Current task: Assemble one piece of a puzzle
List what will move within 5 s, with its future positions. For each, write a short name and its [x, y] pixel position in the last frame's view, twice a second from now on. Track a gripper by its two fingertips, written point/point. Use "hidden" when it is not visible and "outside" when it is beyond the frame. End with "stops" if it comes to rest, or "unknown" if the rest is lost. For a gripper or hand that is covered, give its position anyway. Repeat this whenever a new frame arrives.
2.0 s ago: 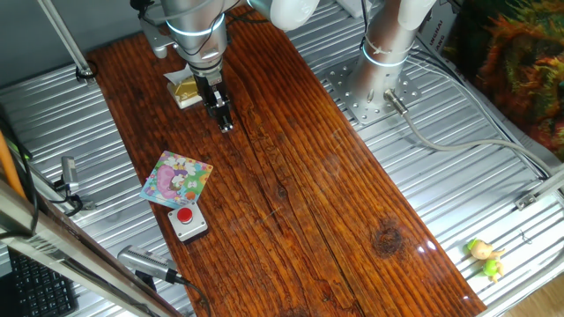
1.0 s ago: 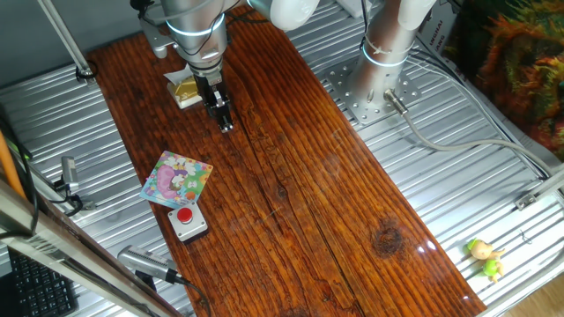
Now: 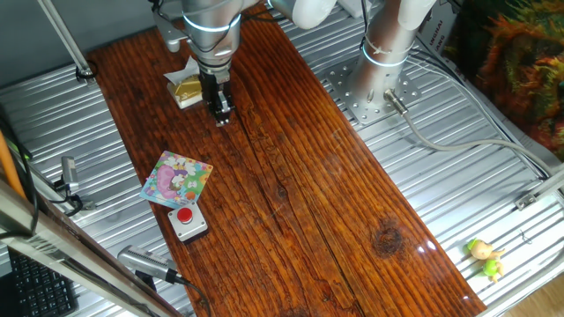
gripper: [221, 126]/[213, 112] [218, 119]/[217, 119] [218, 119]/[218, 119] [218, 119]/[218, 119] [218, 118]/[218, 118] [197, 132]/[197, 132] [178, 155]/[178, 155] [175, 170]/[175, 170] [171, 177]/[171, 177] [169, 180]/[169, 180] [171, 182]/[171, 182]

